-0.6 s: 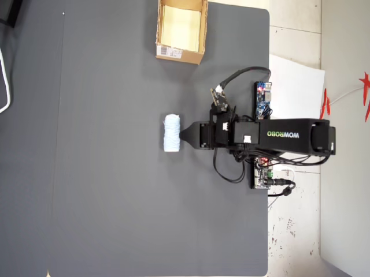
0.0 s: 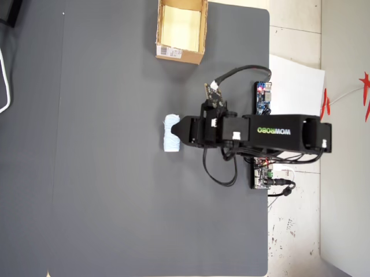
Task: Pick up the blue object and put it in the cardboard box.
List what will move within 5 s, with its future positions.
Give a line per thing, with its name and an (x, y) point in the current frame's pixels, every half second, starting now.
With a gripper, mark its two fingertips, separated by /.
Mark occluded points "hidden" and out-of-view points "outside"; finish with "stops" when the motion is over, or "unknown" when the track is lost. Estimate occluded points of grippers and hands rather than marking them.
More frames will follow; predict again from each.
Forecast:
light blue twine spool: (172, 133) (174, 134) (174, 132) (170, 121) (173, 92) (177, 58) (182, 24) (180, 21) (178, 26) stops
black robot gripper: (171, 130)/(184, 133) (169, 130)/(183, 133) (166, 129)/(182, 132) (161, 117)/(176, 122) (166, 85)/(177, 96) (173, 48)/(180, 66) (180, 10)/(184, 36) (175, 33)/(180, 56) (167, 71)/(175, 89) (168, 100)/(176, 111) (177, 122)/(181, 126)

